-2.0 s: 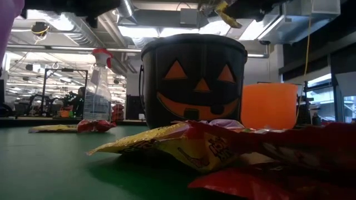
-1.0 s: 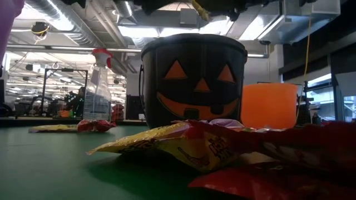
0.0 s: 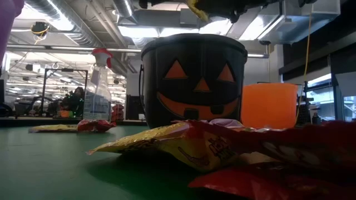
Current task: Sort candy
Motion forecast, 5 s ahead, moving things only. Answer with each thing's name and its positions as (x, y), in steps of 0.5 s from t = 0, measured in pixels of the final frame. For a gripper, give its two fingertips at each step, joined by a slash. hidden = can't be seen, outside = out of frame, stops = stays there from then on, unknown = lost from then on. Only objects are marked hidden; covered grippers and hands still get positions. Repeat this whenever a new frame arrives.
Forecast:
yellow candy packet: (197, 8) (197, 8) (197, 9) (197, 10) (195, 12) (192, 14) (167, 6) hidden hidden hidden hidden
robot's left gripper: outside (185, 11)/(192, 0) (189, 6)/(191, 2) (189, 6)/(190, 6) (189, 7)/(189, 7) (183, 9)/(183, 9) outside outside outside outside outside
robot's right gripper: (196, 1)/(197, 3) (196, 0)/(196, 3) (196, 0)/(196, 2) (196, 0)/(196, 2) outside/(197, 5) (199, 8)/(203, 15) (209, 15)/(213, 21) (209, 16)/(213, 23) (209, 15)/(213, 23) stops

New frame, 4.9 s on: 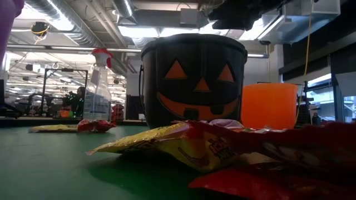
red candy packet: (96, 126) (96, 126) (96, 126) (96, 126) (97, 126) (97, 126) (97, 126) (111, 86) (123, 49) (166, 15) (178, 5)
robot's left gripper: outside outside (111, 38)/(109, 36) (111, 90)/(105, 90) (104, 120)/(99, 126) (101, 129)/(98, 133) (99, 129)/(99, 129) (115, 86)/(114, 86) (128, 49)/(128, 49) outside outside
robot's right gripper: (209, 14)/(212, 23) (209, 13)/(212, 23) (209, 15)/(212, 22) (211, 21)/(213, 25) (215, 28)/(216, 32) (220, 45)/(220, 46) (219, 45)/(220, 46) (217, 41)/(218, 42) (214, 30)/(214, 34) outside/(204, 4) outside

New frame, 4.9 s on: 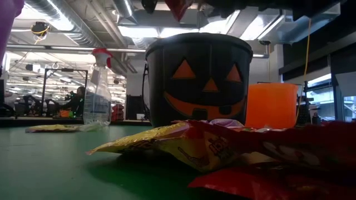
red candy packet: (178, 6) (180, 5) (182, 7) (182, 15) (201, 19) (236, 45) (258, 72) hidden hidden hidden hidden
robot's left gripper: outside outside outside outside outside (147, 7)/outside (131, 21)/(132, 13) (131, 23)/(132, 15) (131, 25)/(133, 18) (131, 26)/(133, 19) (131, 24)/(132, 16)
robot's right gripper: outside outside outside (183, 5)/(183, 6) (201, 15)/(202, 16) (235, 42)/(235, 42) (259, 72)/(261, 72) (257, 73)/(262, 73) (236, 44)/(238, 47) (208, 58)/(210, 60) (188, 83)/(190, 84)

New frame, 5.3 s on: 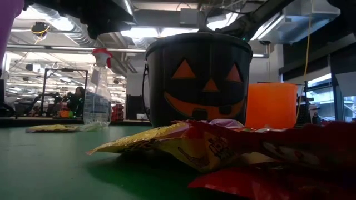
yellow and red candy packet: hidden hidden hidden hidden hidden hidden hidden hidden (161, 49) (146, 44) (92, 16)
robot's left gripper: (131, 26)/(132, 18) (137, 45)/(139, 40) (138, 48)/(140, 43) (138, 48)/(140, 43) (138, 49)/(141, 44) (142, 53)/(144, 48) (145, 50)/(147, 45) (155, 57)/(158, 51) (157, 54)/(157, 53) (150, 52)/(150, 52) (99, 5)/(99, 4)
robot's right gripper: (184, 97)/(186, 97) (184, 103)/(190, 102) (189, 124)/(196, 123) (191, 123)/(191, 123) (194, 107)/(195, 107) (176, 75)/(176, 75) (163, 60)/(163, 60) (161, 57)/(161, 58) (161, 58)/(161, 58) (170, 66)/(171, 70) (182, 66)/(185, 67)

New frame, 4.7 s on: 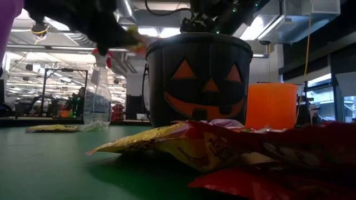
yellow and red candy packet: (137, 41) (62, 0) hidden hidden hidden hidden hidden hidden hidden hidden hidden
robot's left gripper: (136, 42)/(136, 42) outside outside outside outside outside (77, 40)/(74, 31) (101, 83)/(101, 80) (99, 114)/(102, 113) (95, 125)/(99, 127) (95, 132)/(99, 134)
robot's right gripper: (180, 73)/(183, 74) (182, 65)/(185, 66) (180, 64)/(183, 65) (178, 61)/(181, 63) (177, 61)/(180, 62) (178, 61)/(180, 62) (194, 33)/(194, 38) (216, 29)/(215, 36) (220, 32)/(219, 39) (225, 17)/(221, 27) (247, 4)/(241, 16)

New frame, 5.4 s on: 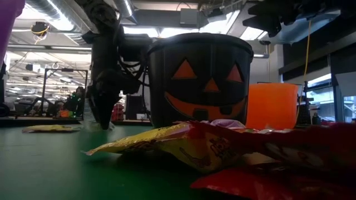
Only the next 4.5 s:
green candy in clear wrapper: (99, 126) (118, 101) (155, 68) (191, 36) hidden hidden hidden hidden hidden hidden
robot's left gripper: (104, 128)/(106, 129) (122, 100)/(122, 99) (184, 23)/(185, 23) (205, 20)/(205, 19) (204, 32)/(205, 27) (207, 25)/(208, 20) (180, 17)/(180, 13) (174, 28)/(175, 24) stops
robot's right gripper: (248, 7)/(243, 19) (248, 8)/(244, 20) (249, 12)/(244, 24) (249, 12)/(244, 23) (249, 12)/(244, 23) (259, 23)/(254, 37) (308, 56)/(304, 69) outside outside outside

